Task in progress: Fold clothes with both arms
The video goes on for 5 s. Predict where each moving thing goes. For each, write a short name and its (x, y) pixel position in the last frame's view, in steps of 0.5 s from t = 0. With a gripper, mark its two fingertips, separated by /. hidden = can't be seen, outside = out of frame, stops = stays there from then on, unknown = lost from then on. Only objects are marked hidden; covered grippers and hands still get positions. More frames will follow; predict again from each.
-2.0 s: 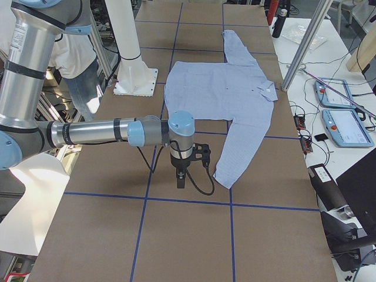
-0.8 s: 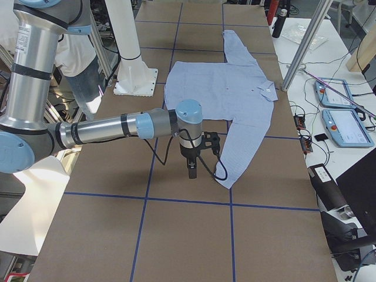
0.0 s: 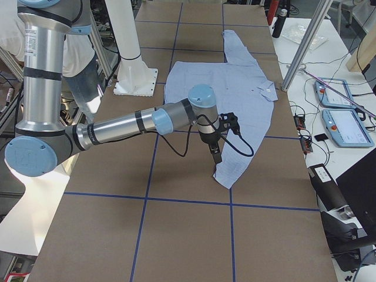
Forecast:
light blue shirt: (223, 99) (223, 99) (223, 99) (223, 99) (223, 99) (223, 99) (223, 99) (223, 98) (223, 95) (222, 93) (221, 90)
robot's right gripper: (212, 146)/(218, 163) (216, 160)/(220, 178) (217, 157)/(218, 174) (217, 166)/(216, 181) (221, 168)/(221, 181) (221, 169)/(221, 181) (220, 170)/(219, 182) (219, 173)/(219, 179) (222, 167)/(222, 168) (238, 132)/(238, 132) (244, 84)/(244, 85)

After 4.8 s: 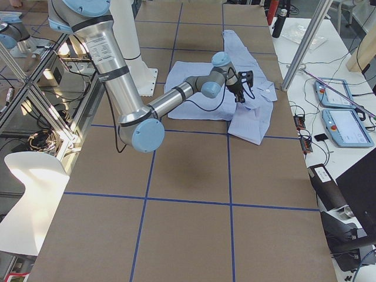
robot's left gripper: outside outside outside outside outside outside (228, 3)/(222, 8) (227, 14)/(224, 18) (227, 27)/(226, 31) stops
robot's right gripper: (244, 103)/(244, 104) (246, 69)/(246, 69) (240, 62)/(240, 62) (233, 58)/(232, 61) (234, 55)/(233, 62) (241, 58)/(239, 67) (240, 74)/(241, 85) (236, 103)/(240, 117) (231, 113)/(236, 129) stops

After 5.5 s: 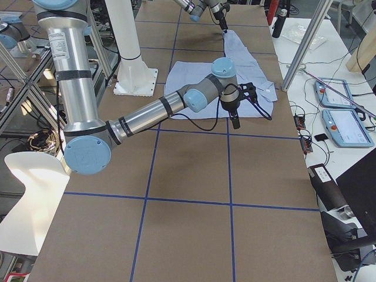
robot's left gripper: (227, 30)/(226, 33) (227, 31)/(226, 34) (226, 33)/(226, 33) (227, 33)/(227, 33) (237, 33)/(237, 33) (239, 51)/(239, 51) (238, 66)/(238, 66) (236, 77)/(236, 77) (231, 84)/(231, 84) (230, 87)/(230, 87) (228, 87)/(229, 91)

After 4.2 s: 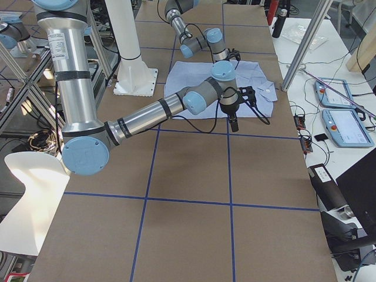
robot's left gripper: (231, 86)/(231, 86) (229, 88)/(229, 89) (227, 83)/(227, 90) (221, 69)/(218, 75) (209, 52)/(204, 55) (200, 47)/(196, 50) (189, 54)/(186, 60) (185, 57)/(182, 64) (184, 58)/(182, 64) stops
robot's right gripper: (231, 115)/(235, 130) (231, 115)/(235, 131) (231, 112)/(235, 127) (222, 96)/(223, 111) (201, 91)/(199, 104) (186, 96)/(182, 108) (182, 97)/(178, 109) stops

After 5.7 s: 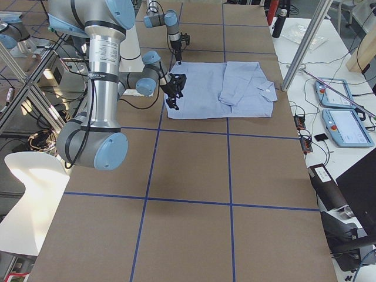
robot's right gripper: (182, 97)/(178, 109) (182, 98)/(178, 110) (182, 98)/(178, 110) (182, 98)/(179, 110) (182, 99)/(178, 111) (181, 102)/(178, 114) (177, 107)/(174, 114) (175, 114)/(174, 117) (173, 115)/(172, 119) stops

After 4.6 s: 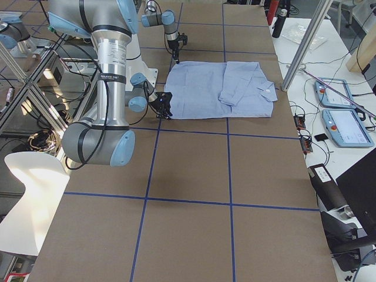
light blue shirt: (219, 90) (216, 88) (214, 85) (213, 83) (213, 83) (213, 84) (215, 86) (217, 87) stops
robot's left gripper: (178, 64)/(178, 64) (178, 64)/(178, 64) (177, 58)/(177, 58) (168, 35)/(168, 35) (176, 34)/(176, 34) (199, 39)/(199, 39) (215, 44)/(215, 44) (226, 53)/(226, 53) (233, 56)/(233, 56) stops
robot's right gripper: (172, 116)/(170, 119) (171, 116)/(170, 116) (171, 104)/(170, 104) (163, 82)/(163, 82) (173, 78)/(172, 79) (201, 81)/(201, 81) (222, 82)/(222, 82) (235, 90)/(235, 91) (241, 99)/(241, 99) (243, 104)/(243, 104) (243, 104)/(243, 104)

